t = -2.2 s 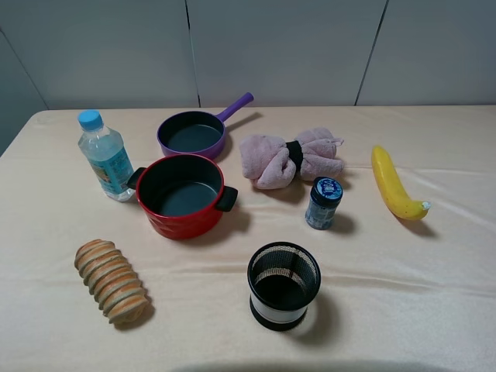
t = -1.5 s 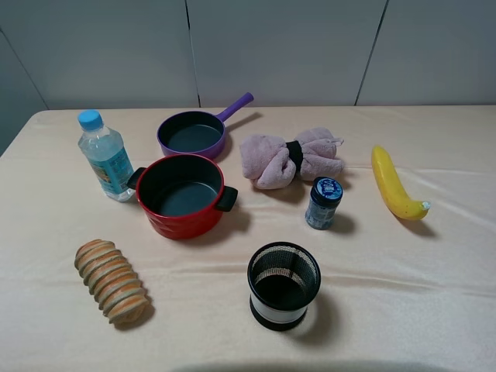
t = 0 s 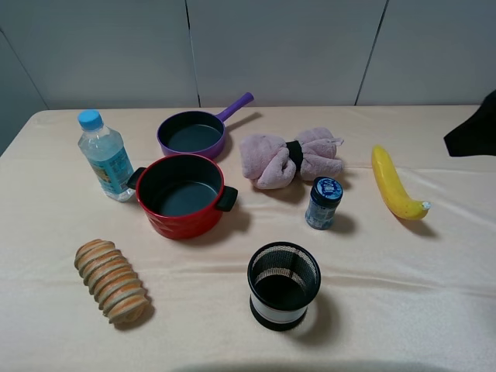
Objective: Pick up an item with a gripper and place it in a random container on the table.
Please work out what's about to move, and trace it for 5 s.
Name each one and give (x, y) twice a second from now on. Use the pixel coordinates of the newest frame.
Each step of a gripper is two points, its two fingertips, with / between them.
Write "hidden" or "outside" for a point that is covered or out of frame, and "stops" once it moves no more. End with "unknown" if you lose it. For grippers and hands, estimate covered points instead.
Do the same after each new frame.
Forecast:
black robot gripper: (448, 150)/(494, 124) (383, 145)/(440, 118) (344, 163)/(397, 137) (324, 182)/(371, 158) (314, 196)/(357, 172) (307, 211)/(349, 187) (304, 220)/(345, 197) (302, 225)/(343, 202) (308, 224)/(336, 207) (311, 222)/(333, 208) (314, 217)/(337, 203)

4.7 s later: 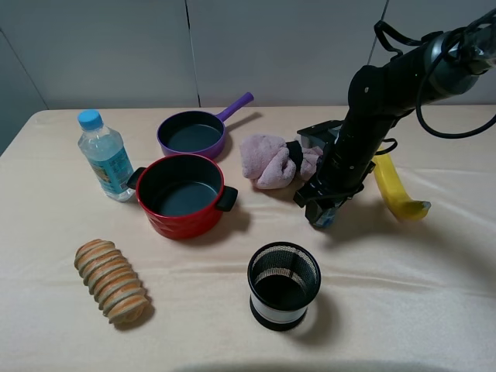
small blue jar with black lid: (325, 203) (334, 193) (330, 172) (304, 146) (263, 124) (224, 131) (202, 147) (187, 163) (188, 172) (188, 174) (189, 185)
black robot gripper: (311, 222)/(332, 208) (317, 212)/(341, 199) (312, 195)/(337, 181) (286, 171)/(312, 156) (245, 151)/(272, 136) (208, 156)/(235, 142) (189, 171)/(214, 156) (176, 185)/(199, 171) (177, 194)/(200, 180) (176, 195)/(201, 179) (169, 199)/(207, 175)

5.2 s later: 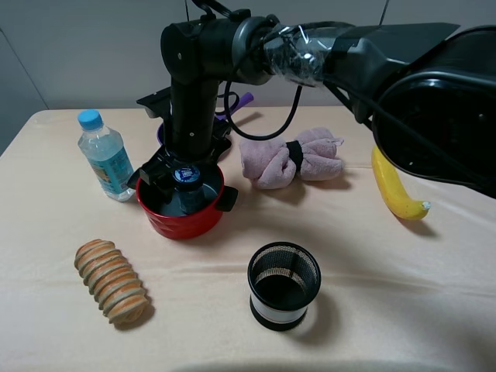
black robot gripper: (166, 201)/(209, 173) (162, 183)/(209, 153) (159, 161)/(209, 128) (176, 155)/(227, 118) (215, 168)/(265, 123) (267, 186)/(321, 134) (327, 220)/(387, 160) (398, 243)/(465, 178) outside outside outside

